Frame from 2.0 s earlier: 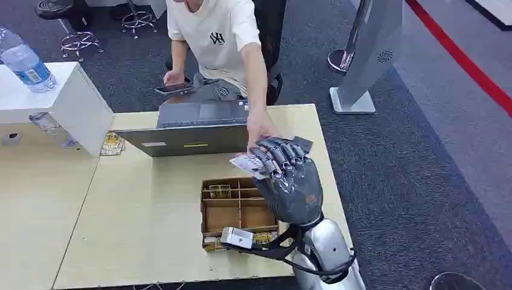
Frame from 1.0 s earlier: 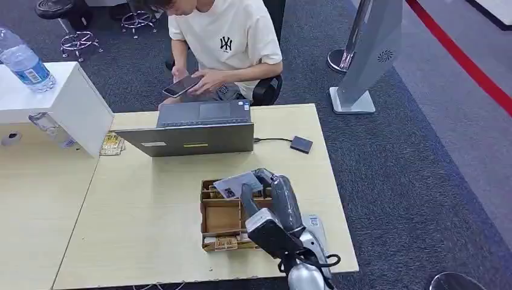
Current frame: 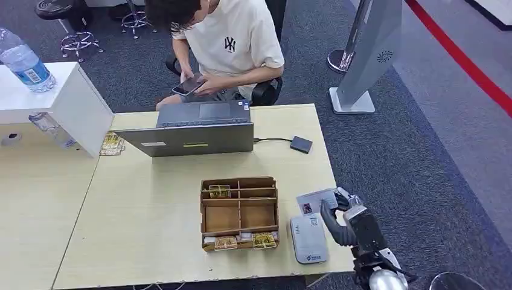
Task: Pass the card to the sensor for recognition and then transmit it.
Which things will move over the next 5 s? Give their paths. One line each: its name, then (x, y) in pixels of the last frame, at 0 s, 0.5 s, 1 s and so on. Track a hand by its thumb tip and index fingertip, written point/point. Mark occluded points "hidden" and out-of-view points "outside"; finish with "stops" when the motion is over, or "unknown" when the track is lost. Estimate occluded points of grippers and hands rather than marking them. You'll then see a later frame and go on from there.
white ID card: (318, 201) (329, 211) (320, 219) (311, 227) (309, 229) (314, 228) (317, 229) (317, 230) (327, 193) (330, 175) (262, 135)
robot hand: (324, 203)/(337, 193) (335, 211)/(346, 201) (326, 219)/(334, 206) (317, 227)/(323, 211) (315, 227)/(320, 213) (320, 227)/(325, 211) (319, 228)/(323, 212) (318, 228)/(322, 212) (331, 195)/(341, 185) (334, 179)/(344, 171) (268, 139)/(267, 131)

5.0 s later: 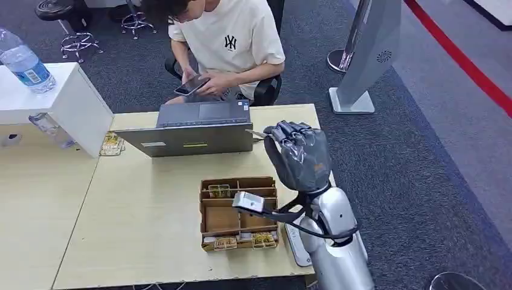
white ID card: (262, 135) (232, 111) (222, 99) (209, 82) (210, 80) hidden hidden hidden hidden hidden hidden
smartphone: (191, 85) (188, 84) (184, 84) (176, 86) (182, 86) (183, 86) stops
robot hand: (268, 139)/(267, 131) (230, 117)/(226, 108) (226, 112)/(220, 99) (218, 123)/(201, 96) (223, 194)/(218, 149) (245, 199)/(244, 167) (251, 207)/(249, 188) (240, 229)/(232, 186) (237, 230)/(227, 196) (239, 224)/(232, 202) (248, 218)/(244, 196)
human hand on the left: (184, 82)/(185, 89) (181, 82)/(183, 88) (177, 81)/(181, 88) (170, 82)/(175, 89) (175, 81)/(178, 89) stops
human hand on the right: (202, 76)/(197, 91) (220, 90)/(232, 99) (224, 93)/(237, 100) (213, 77)/(215, 83) (210, 79)/(213, 87) (202, 83)/(196, 95) (195, 79)/(190, 95) (195, 80)/(191, 95) (196, 80)/(192, 95) stops

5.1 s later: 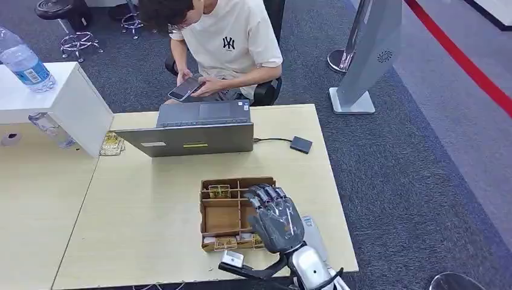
yellow card: hidden hidden hidden hidden (261, 198) (263, 199) (267, 193) (272, 175) (260, 153) (237, 129) (226, 114)
smartphone: (186, 88) (185, 87) (183, 85) (178, 82) (174, 78) (170, 72) (170, 67) (173, 65) (173, 64) (169, 60) (164, 52)
robot hand: (250, 217)/(246, 194) (252, 214)/(250, 193) (254, 211)/(254, 193) (255, 208)/(255, 194) (257, 205)/(256, 194) (258, 203)/(258, 193) (264, 196)/(266, 187) (278, 181)/(280, 173) (263, 159)/(264, 151) (232, 134)/(230, 125) (219, 116)/(214, 105)
human hand on the left: (178, 83)/(181, 91) (178, 82)/(180, 90) (176, 81)/(179, 89) (172, 77)/(176, 85) (169, 74)/(173, 81) (166, 67)/(171, 75) (165, 62)/(169, 69) (167, 60)/(166, 68) (166, 58)/(166, 66) (163, 54)/(164, 62) (158, 46)/(160, 54)
human hand on the right: (199, 80)/(192, 95) (201, 83)/(194, 96) (203, 84)/(197, 96) (202, 81)/(199, 91) (201, 78)/(202, 86) (198, 76)/(201, 84) (198, 77)/(202, 85) (203, 81)/(207, 88) (204, 82)/(207, 89) (199, 81)/(203, 87) (194, 78)/(198, 86)

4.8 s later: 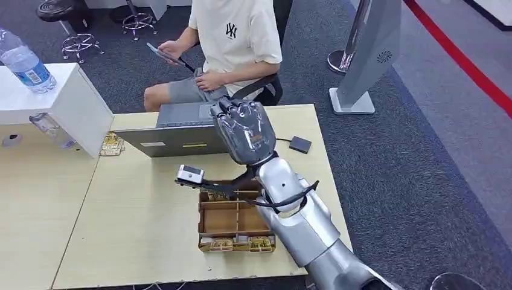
white ID card: hidden hidden hidden hidden hidden (209, 82) (203, 80) (206, 73) (221, 82) (235, 91) (246, 81)
yellow card: (226, 114) hidden hidden hidden hidden hidden hidden hidden hidden hidden (238, 99)
smartphone: (165, 54) (162, 50) (162, 49) (164, 54) (172, 59) (181, 63) (172, 60) (167, 59) stops
robot hand: (218, 119)/(214, 109) (221, 112)/(215, 100) (222, 112)/(216, 99) (220, 117)/(215, 107) (220, 121)/(215, 111) (219, 124)/(214, 115) (220, 126)/(215, 117) (220, 127)/(215, 118) (222, 125)/(217, 116) (223, 123)/(219, 114) (223, 121)/(206, 85)
human hand on the left: (159, 48)/(161, 55) (157, 42)/(159, 51) (156, 42)/(159, 50) (158, 48)/(160, 55) (165, 52)/(166, 60) (173, 57)/(171, 65) (165, 54)/(165, 61) (158, 52)/(162, 60) stops
human hand on the right: (196, 79)/(199, 87) (192, 77)/(195, 84) (190, 76)/(194, 84) (195, 79)/(198, 87) (200, 81)/(203, 88) (204, 83)/(208, 89) (198, 81)/(202, 87) (201, 72)/(202, 78) (216, 83)/(221, 90) (232, 94)/(240, 103) (243, 84)/(238, 95)

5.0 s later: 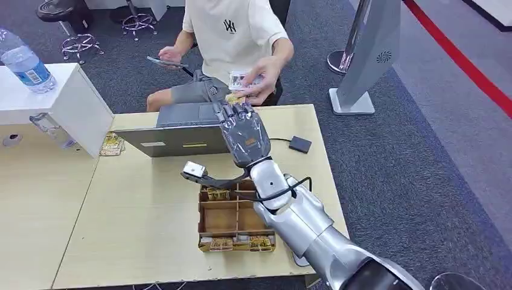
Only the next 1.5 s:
white ID card: (246, 81) (273, 98) (289, 110) (290, 114)
yellow card: (238, 99) (270, 106) (289, 112) (290, 115)
robot hand: (223, 121)/(206, 85) (201, 158)/(204, 105) (203, 210)/(181, 160) (226, 255)/(149, 224)
human hand on the right: (243, 84)/(238, 95) (270, 98)/(273, 107) (287, 108)/(295, 115) (289, 111)/(295, 118)

